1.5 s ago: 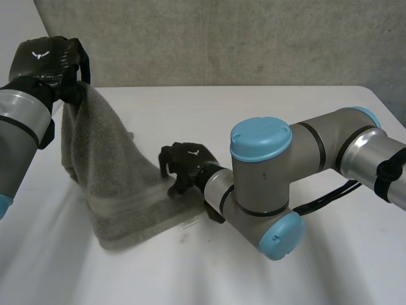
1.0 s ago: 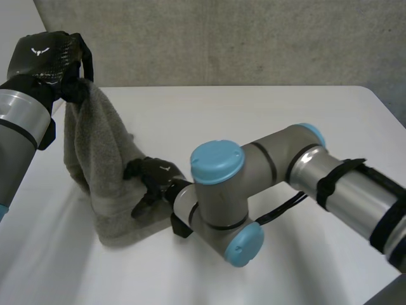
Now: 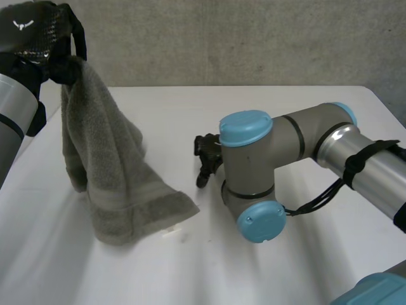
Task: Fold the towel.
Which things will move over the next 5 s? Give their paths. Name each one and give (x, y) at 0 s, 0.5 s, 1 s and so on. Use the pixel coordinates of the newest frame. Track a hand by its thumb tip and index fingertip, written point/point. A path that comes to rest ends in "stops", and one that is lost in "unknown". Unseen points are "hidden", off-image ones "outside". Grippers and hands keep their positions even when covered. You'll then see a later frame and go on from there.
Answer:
gray towel: (116, 168) (130, 160) (143, 151) (191, 183) (202, 214) (193, 213) (191, 194) (192, 102) (195, 44) (204, 123) (205, 144)
left robot hand: (72, 79)/(82, 62) (87, 100)/(97, 82) (102, 121)/(111, 103) (186, 226)/(202, 189) (166, 191)/(183, 140) (142, 170)/(153, 137) (148, 155)/(157, 136) (126, 79)/(132, 63) (110, 40)/(115, 26) (118, 143)/(126, 131) (109, 160)/(117, 148)
right robot hand: (200, 186)/(197, 154) (215, 155)/(208, 129) (230, 125)/(219, 105) (270, 114)/(257, 97) (278, 148)/(263, 132) (277, 154)/(260, 135) (277, 151)/(262, 134) (290, 71)/(278, 60) (298, 34)/(286, 22) (286, 164)/(261, 135) (283, 192)/(268, 152)

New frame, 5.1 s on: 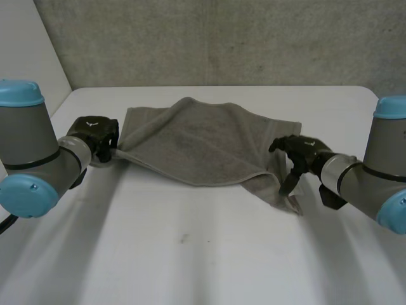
gray towel: (204, 145) (201, 147) (197, 150) (197, 152) (197, 154) (200, 151) (209, 158) (220, 174) (220, 165) (220, 168) (227, 170)
left robot hand: (106, 159)/(114, 147) (97, 157)/(105, 146) (88, 155)/(96, 145) (86, 154)/(94, 144) (86, 154)/(94, 144) (85, 169)/(94, 158) (95, 172)/(106, 161) (110, 161)/(121, 149) (124, 144)/(132, 133) (129, 160)/(146, 122) (125, 171)/(142, 123)
right robot hand: (283, 193)/(271, 151) (283, 196)/(271, 166) (283, 199)/(271, 181) (278, 204)/(266, 186) (272, 209)/(259, 188) (303, 192)/(291, 175) (329, 170)/(315, 151) (338, 155)/(321, 138) (319, 135)/(306, 119) (321, 132)/(305, 98) (319, 131)/(303, 96)

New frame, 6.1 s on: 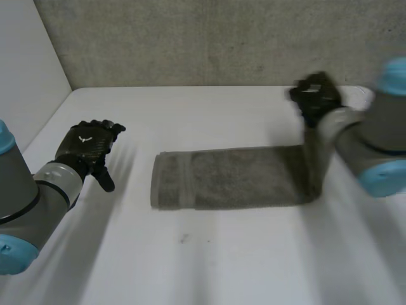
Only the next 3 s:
gray towel: (244, 173) (203, 176) (203, 178) (215, 181) (200, 182) (191, 182) (192, 184)
left robot hand: (110, 189)/(124, 130) (103, 185)/(115, 125) (106, 187)/(118, 126) (107, 186)/(119, 126) (109, 170)/(117, 107) (136, 159)/(141, 98) (173, 170)/(181, 112)
right robot hand: (310, 125)/(297, 105) (157, 196)/(144, 180) (267, 219)/(242, 179) (280, 190)/(262, 169) (211, 178)/(196, 160) (188, 186)/(173, 156) (236, 170)/(220, 114)

